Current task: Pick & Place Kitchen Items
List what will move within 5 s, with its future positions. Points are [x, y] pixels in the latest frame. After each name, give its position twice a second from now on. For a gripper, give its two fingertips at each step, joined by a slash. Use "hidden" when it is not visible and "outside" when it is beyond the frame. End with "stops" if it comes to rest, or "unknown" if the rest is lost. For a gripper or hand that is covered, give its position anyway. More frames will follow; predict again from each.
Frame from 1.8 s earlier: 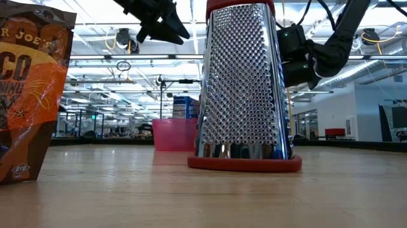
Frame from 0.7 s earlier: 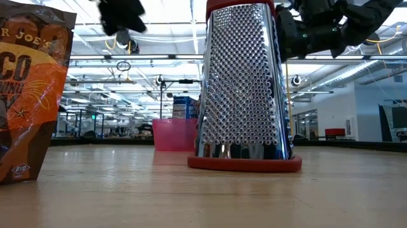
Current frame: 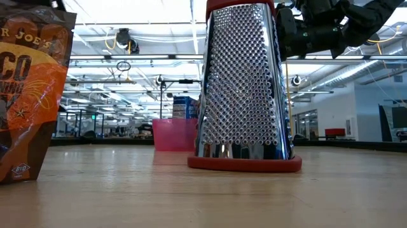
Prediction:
orange and brown taco seasoning packet: [14, 94] [14, 94] [36, 106] [123, 54] [170, 37] [205, 42] hidden hidden hidden hidden hidden
robot's left gripper: [42, 17]/outside [10, 54]/outside [36, 76]/[36, 75] [126, 26]/[126, 26] [166, 19]/[166, 19] [198, 31]/[198, 31] [230, 28]/[230, 28] [235, 24]/[235, 24] [235, 25]/[235, 24] [208, 32]/[212, 28] [196, 39]/[201, 35]
robot's right gripper: [238, 51]/[238, 62] [238, 51]/[238, 62] [238, 52]/[238, 63] [237, 46]/[237, 59] [237, 32]/[235, 46] [237, 28]/[235, 42] [237, 27]/[235, 40] [236, 37]/[236, 37] [236, 40]/[236, 40] [242, 51]/[242, 51] [250, 74]/[250, 74]

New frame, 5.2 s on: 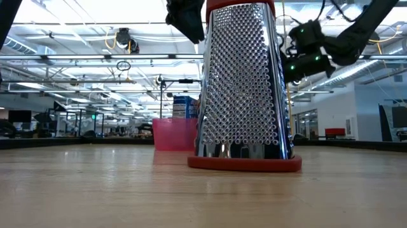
robot's left gripper: [197, 41]/[201, 38] [197, 45]/[202, 42] [201, 43]/[205, 40] [201, 43]/[206, 40] [201, 43]/[206, 40] [193, 33]/[197, 30] [153, 43]/[156, 39] [123, 65]/[123, 60] [112, 91]/[109, 85] [109, 98]/[105, 93] [109, 99]/[105, 93]
robot's right gripper: [249, 88]/[249, 88] [242, 101]/[242, 101] [233, 105]/[233, 105] [232, 104]/[234, 104] [230, 101]/[233, 101] [235, 66]/[238, 67] [283, 31]/[280, 35] [318, 48]/[315, 51] [323, 76]/[320, 78] [321, 105]/[319, 106] [322, 107]/[319, 108]

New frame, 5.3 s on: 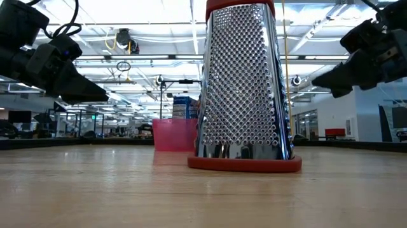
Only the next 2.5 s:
robot's right gripper: [322, 103]/[320, 105] [320, 52]/[317, 55] [316, 58]/[314, 60] stops

